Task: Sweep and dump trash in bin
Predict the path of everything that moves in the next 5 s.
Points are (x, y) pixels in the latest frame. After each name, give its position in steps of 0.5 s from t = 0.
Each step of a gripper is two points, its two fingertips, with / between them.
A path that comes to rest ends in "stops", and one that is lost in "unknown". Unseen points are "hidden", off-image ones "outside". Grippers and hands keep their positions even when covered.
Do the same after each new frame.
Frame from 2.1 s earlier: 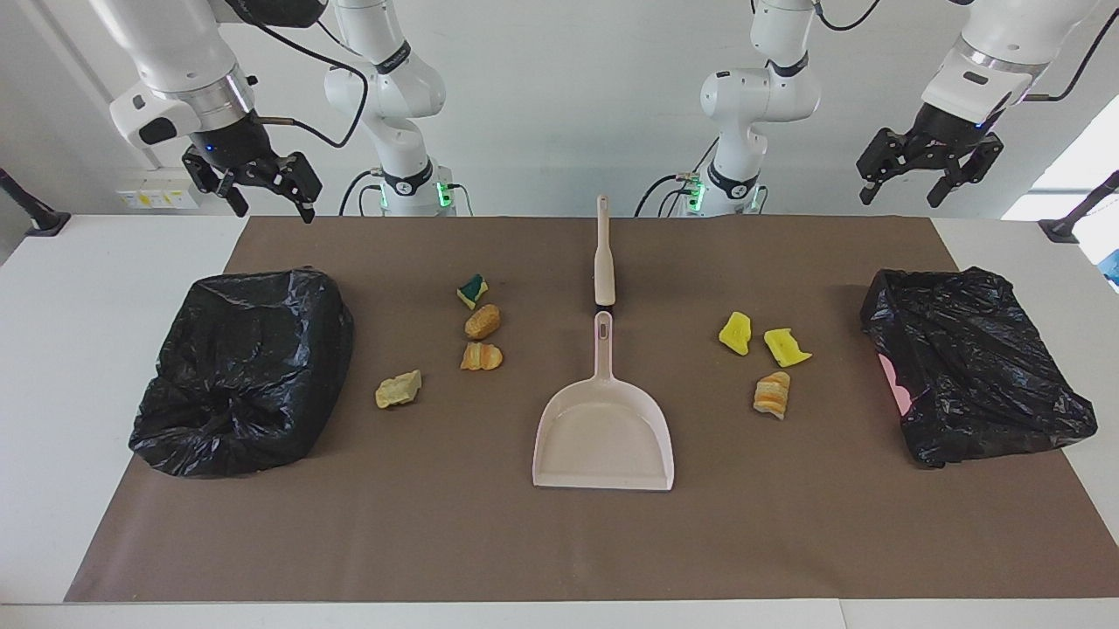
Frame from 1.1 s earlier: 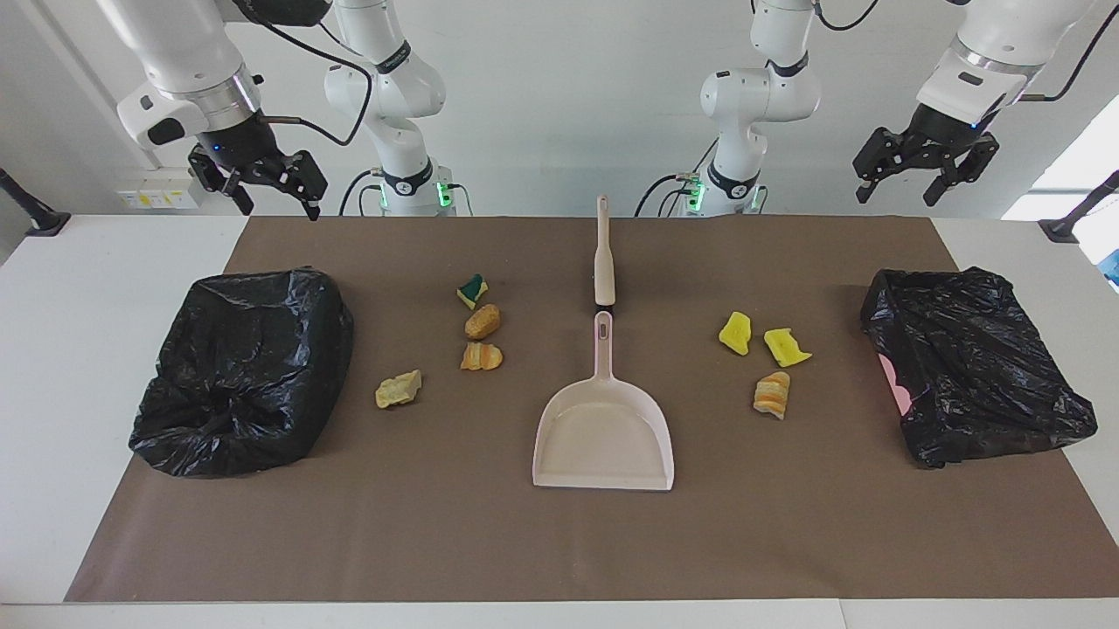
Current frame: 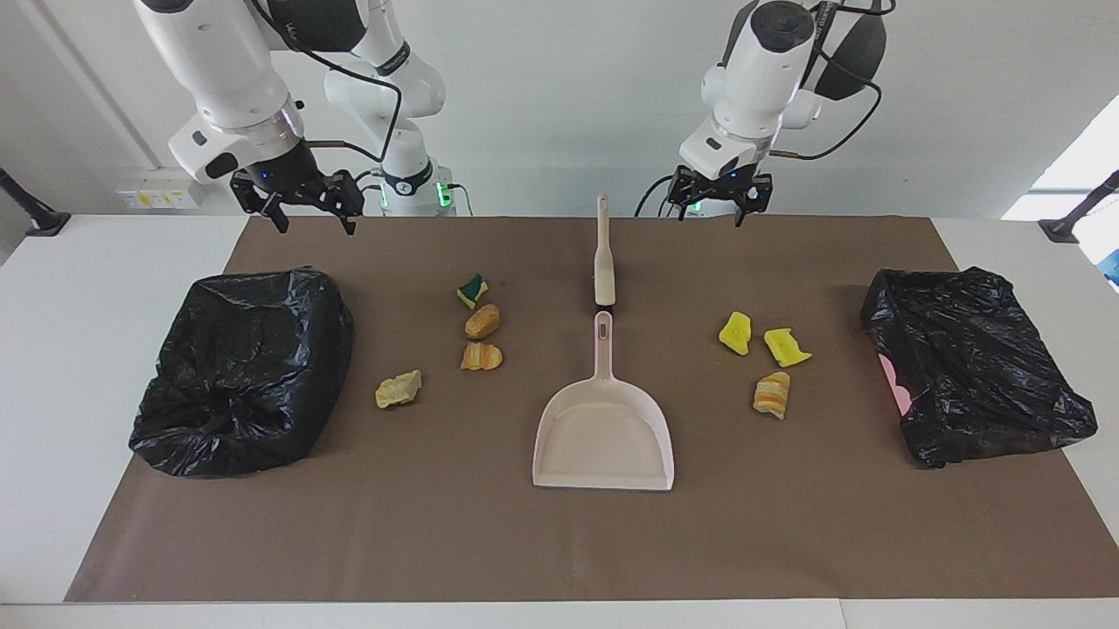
beige hand brush: (603, 260) (603, 260) (603, 260) (603, 260) (603, 260) hidden hidden (673, 240) (746, 263) (806, 300) (827, 322)
robot's left gripper: (683, 218)/(735, 223) (616, 220)/(662, 224) (587, 229)/(628, 233) (585, 234)/(626, 239) (590, 239)/(624, 242) (606, 239)/(616, 241) (620, 218)/(631, 220) (670, 195)/(681, 198) (735, 224)/(747, 225) (801, 271)/(813, 270) (809, 302)/(820, 300)
robot's right gripper: (288, 229)/(350, 230) (349, 273)/(409, 272) (434, 305)/(491, 308) (508, 327)/(562, 333) (547, 340)/(598, 345) (576, 342)/(626, 347) (574, 347)/(623, 352) (568, 348)/(615, 354) (568, 349)/(610, 355) (577, 351)/(602, 355) (583, 350)/(599, 352)

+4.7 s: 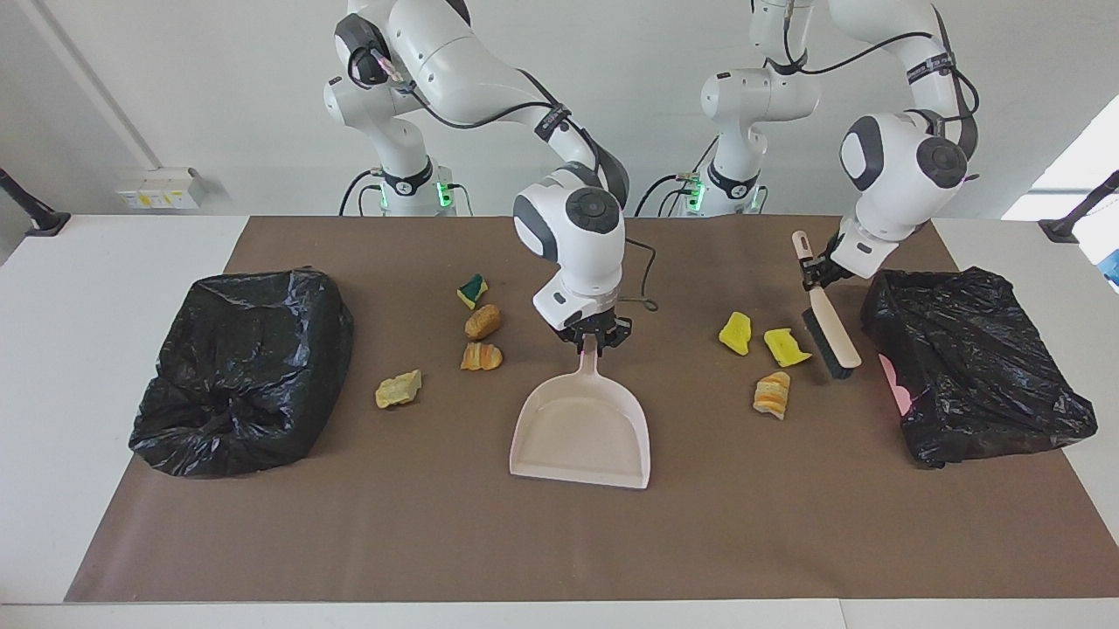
pink dustpan: (582, 421) (586, 416) (587, 397) (584, 375) (570, 343) (571, 329) stops
beige hand brush: (825, 313) (829, 328) (790, 335) (759, 341) (785, 353) (774, 359) (715, 347) (657, 325) (643, 311) (673, 289) (700, 268)
yellow sponge piece: (736, 332) (736, 332) (719, 327) (704, 323) (703, 321) (703, 321) (689, 316) (677, 310) stops
yellow sponge piece: (785, 348) (785, 348) (755, 341) (730, 337) (750, 353) (746, 358) (694, 340) (638, 314) (614, 300) stops
striped croissant piece: (771, 395) (771, 395) (757, 397) (744, 398) (741, 398) (741, 398) (689, 378) (629, 351) (608, 337) stops
robot's left gripper: (808, 288)/(820, 286) (810, 305)/(821, 303) (776, 314)/(787, 313) (742, 311)/(754, 311) (772, 327)/(785, 327) (763, 332)/(775, 332) (710, 323)/(722, 325) (659, 293)/(670, 296) (633, 280)/(644, 280) (688, 251)/(699, 249) (684, 246)/(694, 243)
robot's right gripper: (580, 351)/(599, 353) (580, 347)/(596, 348) (555, 344)/(570, 338) (521, 332)/(531, 320) (508, 331)/(511, 317) stops

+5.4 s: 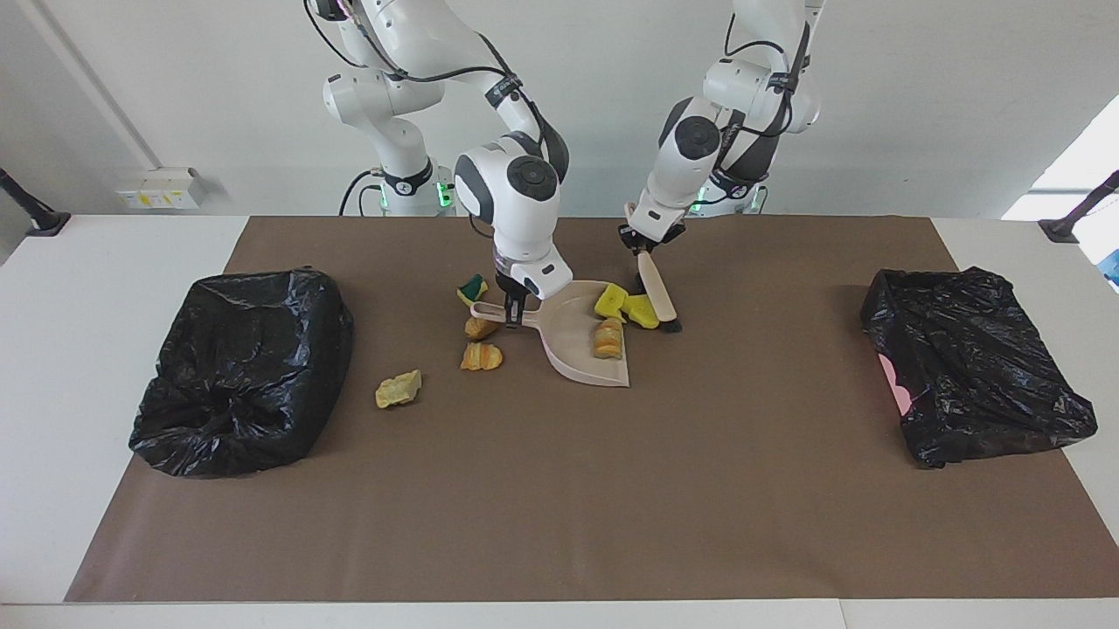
pink dustpan: (573, 328) (581, 330) (576, 335) (558, 340) (512, 331) (433, 314) (324, 306) (201, 311) (169, 312) (172, 312) (155, 307)
beige hand brush: (650, 278) (617, 282) (629, 285) (647, 279) (628, 267) (601, 265) (588, 268) (581, 270) stops
yellow sponge piece: (640, 311) (601, 311) (598, 317) (587, 324) (543, 314) (467, 296) (365, 290) (254, 298) (228, 300) (247, 307) (264, 321)
yellow sponge piece: (610, 301) (575, 313) (570, 318) (555, 321) (511, 311) (433, 295) (328, 288) (213, 294) (188, 296) (217, 302) (244, 324)
striped croissant piece: (607, 339) (605, 348) (600, 353) (583, 360) (539, 353) (464, 337) (360, 331) (239, 337) (216, 337) (252, 342) (288, 351)
robot's left gripper: (634, 254)/(645, 252) (604, 256)/(615, 256) (618, 257)/(629, 257) (636, 245)/(647, 245) (616, 237)/(628, 237) (583, 241)/(593, 241) (578, 243)/(589, 243) (569, 247)/(592, 247) (575, 256)/(616, 253) (646, 279)/(690, 273) (730, 288)/(777, 283)
robot's right gripper: (511, 327)/(513, 314) (518, 326)/(519, 313) (514, 327)/(516, 315) (500, 330)/(503, 317) (446, 327)/(449, 312) (362, 318)/(364, 302) (236, 307)/(240, 290) (90, 302)/(98, 286) (67, 310)/(69, 293) (81, 312)/(78, 295) (66, 305)/(63, 289)

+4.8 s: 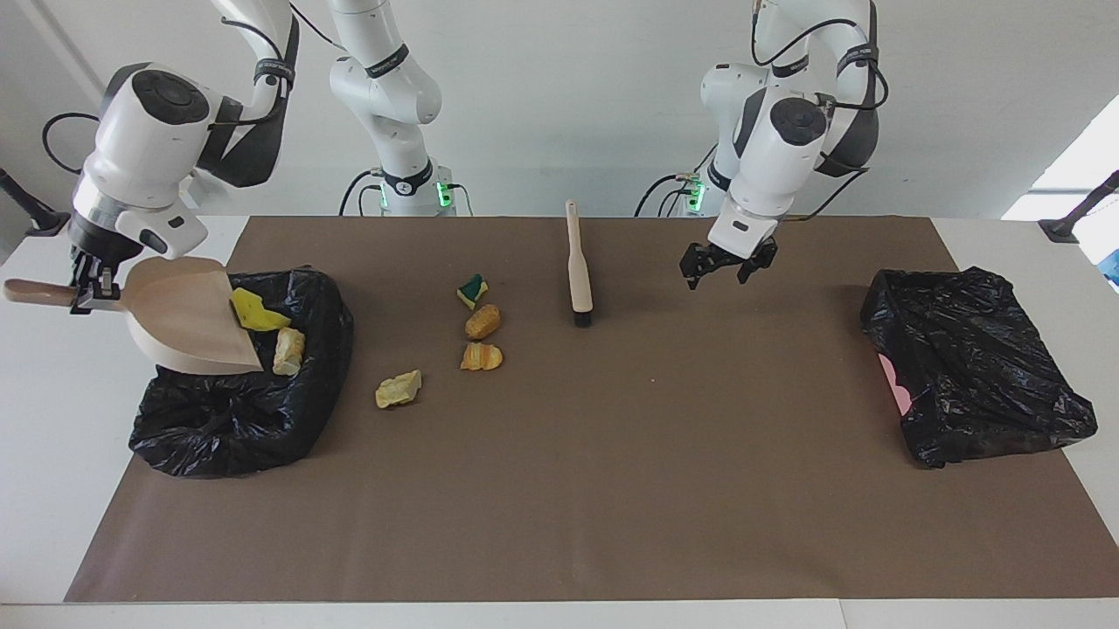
pink dustpan: (173, 313) (136, 301) (150, 306) (212, 319) (292, 333) (365, 350) (434, 372) (507, 395) (562, 430) (579, 442) (579, 442)
yellow sponge piece: (248, 309) (240, 340) (240, 341) hidden hidden (238, 341) stops
robot's left gripper: (690, 287)/(736, 281) (776, 288)/(824, 284) (813, 269)/(867, 266) (830, 246)/(889, 245) (829, 231)/(889, 230) (835, 224)/(895, 223) (839, 207)/(900, 206) (850, 207)/(910, 205) (850, 207)/(910, 205) (847, 207)/(908, 205) (862, 208)/(922, 204)
robot's right gripper: (78, 310)/(76, 294) (35, 289)/(34, 273) (33, 286)/(36, 271) (113, 303)/(120, 289) (204, 293)/(217, 280) (301, 288)/(317, 278) (396, 299)/(414, 294) (492, 321)/(509, 319) (563, 360)/(579, 360) (560, 361)/(603, 361) (547, 303)/(597, 302)

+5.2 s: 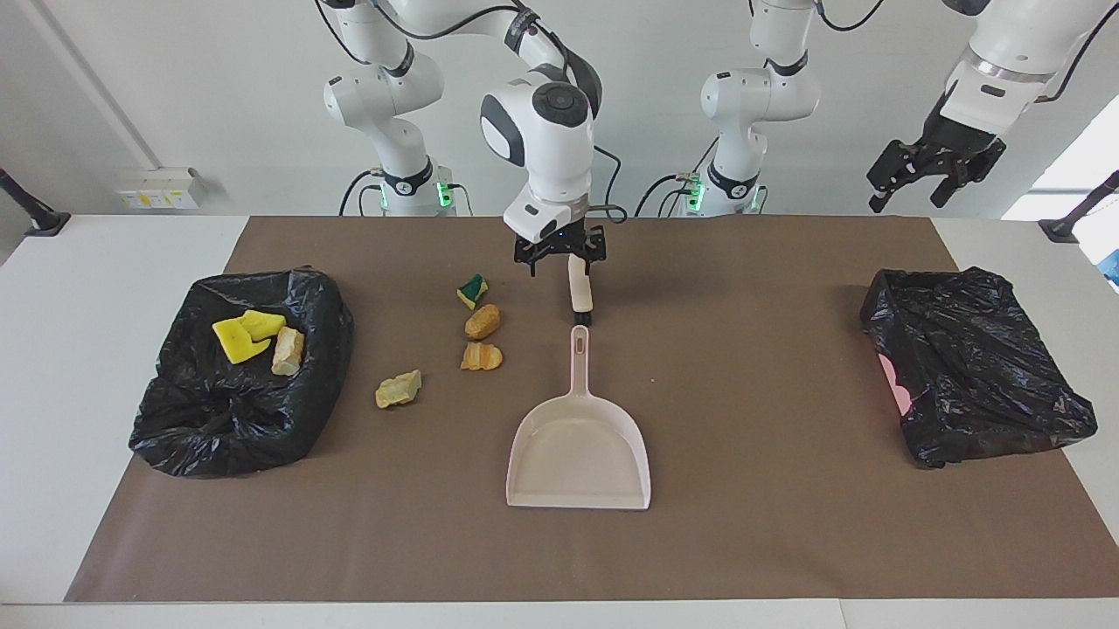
beige hand brush: (579, 271) (579, 271) (579, 271) (579, 271) (579, 271) (572, 268) (529, 260) (448, 295) (377, 345) (384, 350) (430, 336)
pale yellow food chunk: (399, 388) (399, 388) (399, 388) (399, 388) (399, 388) (399, 388) (399, 388) (399, 388) (398, 387) (409, 381) (455, 365)
robot's left gripper: (878, 208)/(936, 203) (887, 208)/(944, 202) (886, 208)/(944, 202) (889, 208)/(946, 201) (883, 207)/(940, 201) (843, 212)/(904, 211) (794, 270)/(854, 273) (664, 335)/(718, 335) (571, 367)/(620, 368) (556, 376)/(603, 377) (573, 377)/(595, 378)
robot's right gripper: (535, 274)/(585, 273) (542, 239)/(586, 234) (557, 228)/(593, 225) (559, 236)/(587, 234) (563, 237)/(585, 236) (566, 237)/(577, 237) (527, 219)/(539, 219) (428, 254)/(441, 254) (371, 307)/(384, 307) (373, 311)/(386, 311) (419, 299)/(431, 297)

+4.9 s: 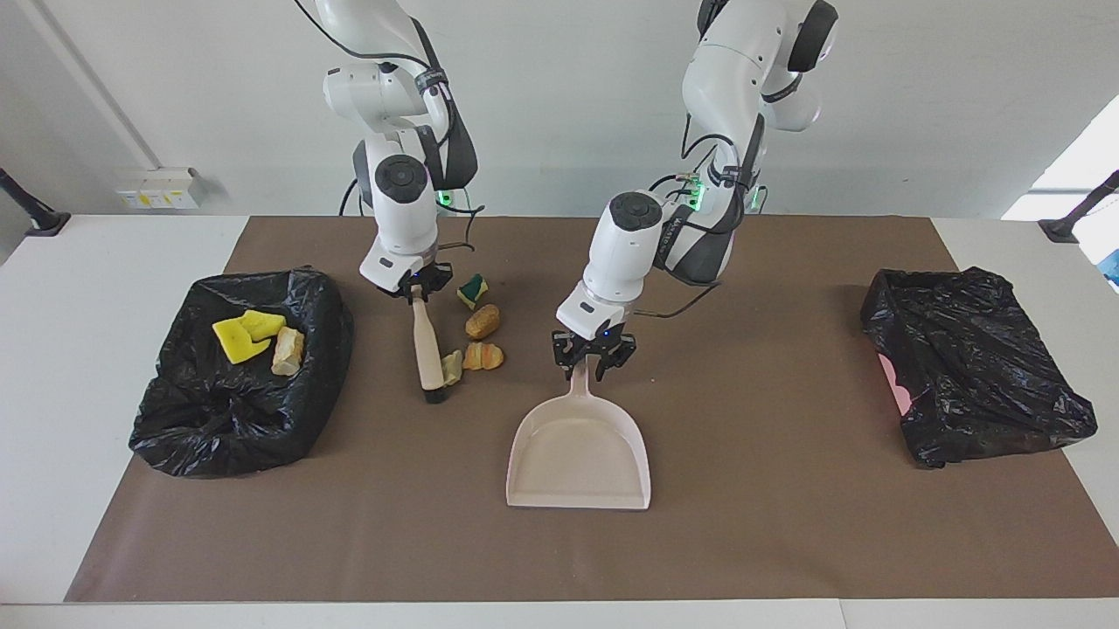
pink dustpan: (579, 442) (597, 449) (623, 436) (636, 378) (630, 349) (611, 341) stops
beige hand brush: (427, 339) (447, 324) (439, 296) (445, 252) (471, 253) (514, 280) (537, 301) (521, 308) (451, 321) (448, 323) (467, 321)
green and yellow sponge piece: (472, 290) (472, 290) (472, 290) (472, 290) (475, 292) (519, 317) (570, 334) (617, 328) stops
striped croissant piece: (483, 356) (513, 340) (514, 339) (514, 339) (514, 339) (519, 346) (537, 369) (544, 380) stops
pale yellow food chunk: (449, 367) (480, 355) (479, 358) (479, 358) (479, 358) (480, 360) (481, 363) (481, 363) (481, 363) (488, 363) (495, 362)
robot's left gripper: (568, 377)/(597, 378) (603, 379)/(619, 382) (649, 365)/(666, 373) (686, 328)/(698, 340) (689, 306)/(697, 319) (664, 306)/(671, 319) stops
robot's right gripper: (412, 301)/(424, 299) (429, 285)/(442, 282) (439, 246)/(452, 247) (461, 208)/(471, 213) (488, 210)/(497, 215) (533, 249)/(543, 254) (542, 265)/(553, 266) (514, 264)/(526, 264) (449, 277)/(461, 279) (444, 278)/(456, 279) (501, 284)/(513, 284)

